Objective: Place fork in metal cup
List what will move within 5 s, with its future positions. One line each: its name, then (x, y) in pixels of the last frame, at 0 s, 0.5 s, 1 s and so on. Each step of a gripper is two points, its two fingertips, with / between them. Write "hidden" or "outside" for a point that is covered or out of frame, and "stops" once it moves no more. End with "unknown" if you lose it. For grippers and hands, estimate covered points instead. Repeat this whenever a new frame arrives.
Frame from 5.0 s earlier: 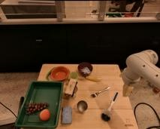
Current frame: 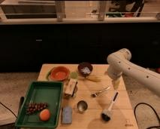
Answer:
robot's right gripper: (116, 87)/(105, 74) (115, 87)/(105, 74) (115, 88)/(104, 75) (114, 89)/(104, 76) (114, 90)/(104, 78) (116, 92)/(105, 79) (116, 93)/(105, 81) (115, 93)/(103, 81) (109, 94)/(98, 82) (106, 95)/(95, 83) (104, 96)/(94, 84)

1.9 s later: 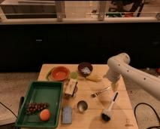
robot's right gripper: (114, 90)/(104, 77) (115, 92)/(104, 79) (116, 93)/(104, 81) (117, 94)/(104, 81) (110, 94)/(98, 82) (107, 95)/(96, 83) (104, 96)/(94, 84) (101, 95)/(96, 88) (99, 91)/(99, 91) stops

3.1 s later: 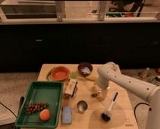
robot's right gripper: (104, 96)/(94, 84) (101, 94)/(96, 89) (99, 91)/(99, 91) (99, 91)/(99, 91) (100, 91)/(99, 91) (102, 91)/(101, 90) (102, 90)/(102, 89) (102, 89)/(101, 88) (101, 90)/(100, 89) (100, 90)/(99, 89) (99, 90)/(98, 90)

